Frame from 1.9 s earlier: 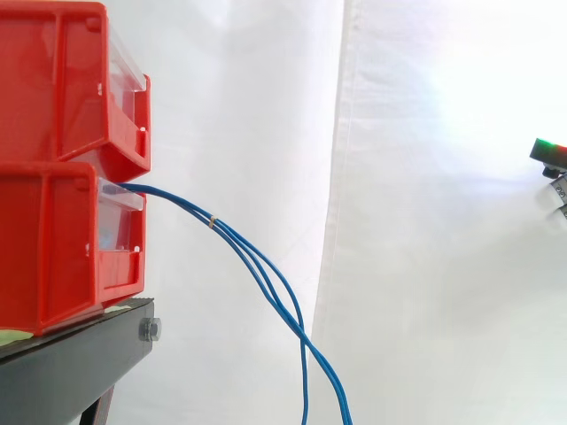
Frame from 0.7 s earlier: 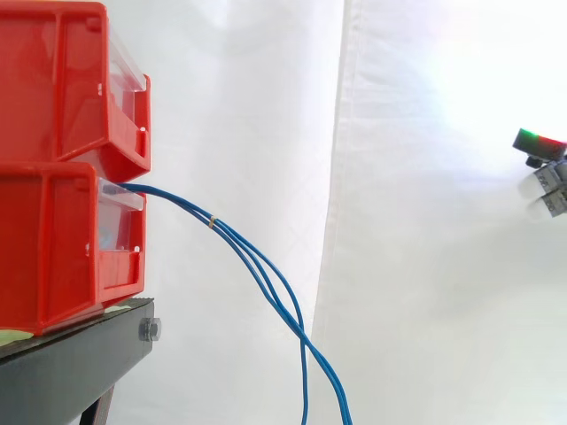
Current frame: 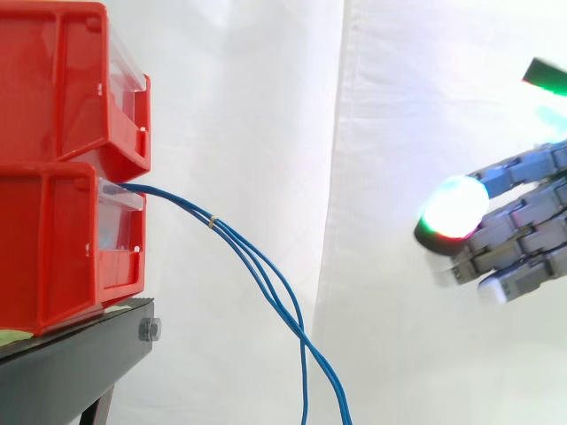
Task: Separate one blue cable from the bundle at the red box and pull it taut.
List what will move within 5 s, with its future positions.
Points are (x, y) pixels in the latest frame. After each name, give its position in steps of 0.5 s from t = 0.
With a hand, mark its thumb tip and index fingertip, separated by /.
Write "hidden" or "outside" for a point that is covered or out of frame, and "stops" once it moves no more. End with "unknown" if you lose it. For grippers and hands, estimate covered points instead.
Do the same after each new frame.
five-fingered robot hand: (539, 113)/(444, 207) (466, 153)/(375, 243) (405, 197)/(317, 283) (355, 234)/(265, 317) (322, 244)/(224, 322) (325, 253)/(224, 325) (317, 260)/(219, 330) (308, 247)/(215, 316) (300, 256)/(214, 324) (304, 227)/(220, 296) (295, 214)/(211, 271)

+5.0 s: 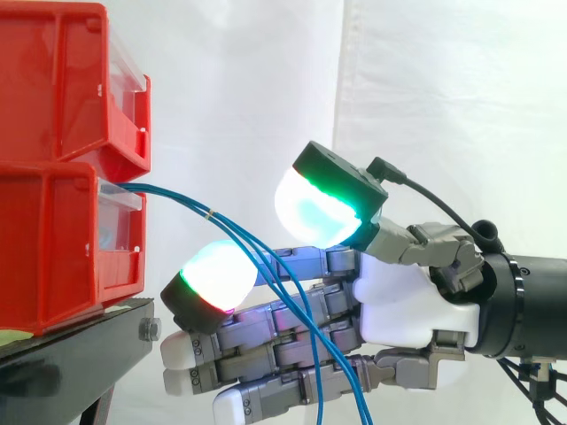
blue cable bundle: (274, 274) (266, 277) (265, 276) (265, 276) (268, 275) (278, 270) (289, 265) (297, 263) (301, 262) stops
five-fingered robot hand: (295, 214)/(211, 271) (283, 228)/(203, 286) (277, 222)/(202, 277) (272, 210)/(198, 266) (268, 202)/(195, 259) (263, 201)/(205, 253) (257, 201)/(217, 248) (257, 202)/(226, 241) (260, 202)/(232, 236) (264, 203)/(237, 237) (270, 209)/(243, 240)

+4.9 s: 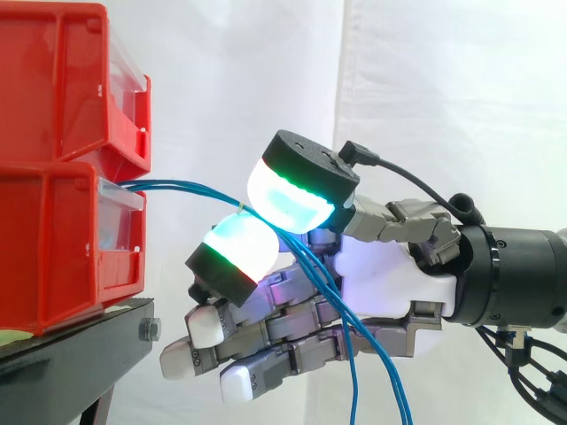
five-fingered robot hand: (268, 205)/(241, 239) (281, 220)/(248, 243) (291, 221)/(250, 243) (302, 222)/(252, 243) (294, 215)/(252, 242) (276, 204)/(251, 242) (272, 219)/(244, 251) (286, 241)/(245, 253) (276, 220)/(245, 259) (274, 223)/(250, 256) (284, 231)/(257, 255)

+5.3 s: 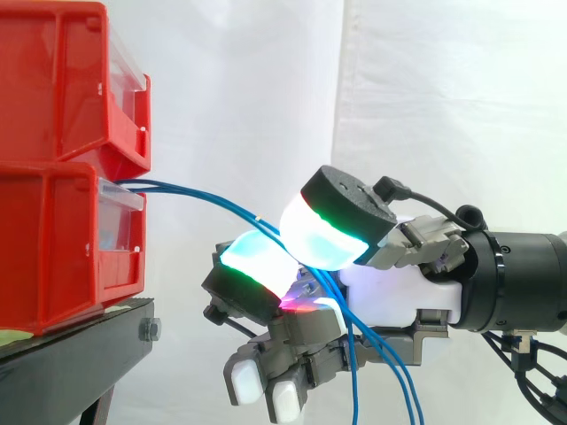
five-fingered robot hand: (299, 241)/(262, 254) (268, 196)/(256, 256) (283, 233)/(258, 254) (295, 248)/(260, 252) (301, 245)/(263, 247) (286, 199)/(262, 246) (280, 211)/(262, 246) (280, 218)/(261, 246) (281, 219)/(259, 246) (283, 221)/(258, 245) (301, 241)/(263, 244)

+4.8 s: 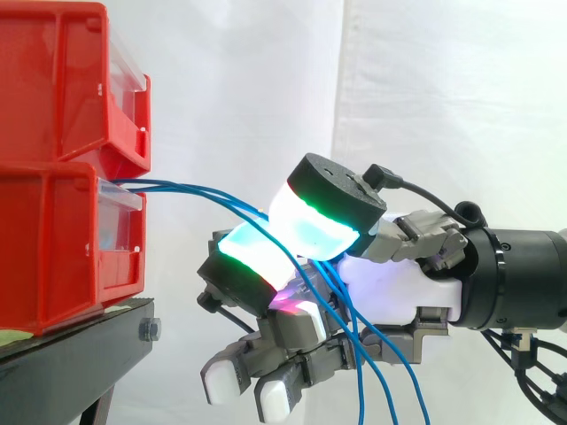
blue cable bundle: (308, 265) (311, 265) (310, 263) (309, 264) (309, 265) (329, 251) (331, 249) (327, 252) (323, 257) (330, 254) (339, 247)
five-fingered robot hand: (290, 231)/(260, 245) (318, 256)/(268, 243) (277, 209)/(256, 240) (274, 211)/(259, 246) (290, 229)/(264, 252) (284, 172)/(261, 226) (280, 173)/(266, 223) (279, 186)/(272, 232) (281, 188)/(277, 248) (290, 187)/(282, 242) (302, 186)/(286, 229)

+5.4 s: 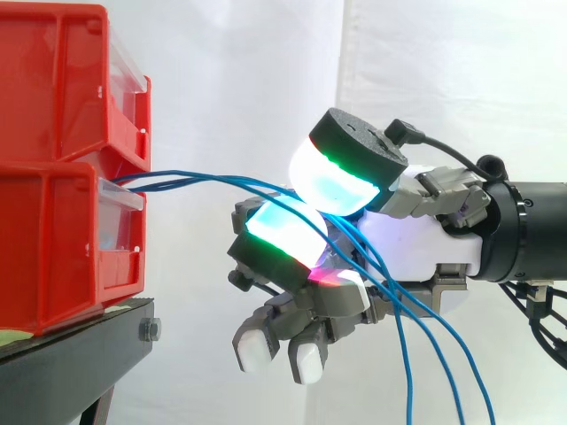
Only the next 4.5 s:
blue cable bundle: (346, 243) (344, 244) (338, 245) (341, 246) (344, 247) (338, 253) (334, 256) stops
five-fingered robot hand: (311, 186)/(290, 220) (301, 183)/(283, 222) (307, 192)/(287, 221) (306, 195)/(284, 225) (305, 197)/(281, 229) (312, 201)/(287, 228) (311, 199)/(289, 226) (304, 192)/(285, 227) (315, 194)/(284, 227) (304, 171)/(283, 224)

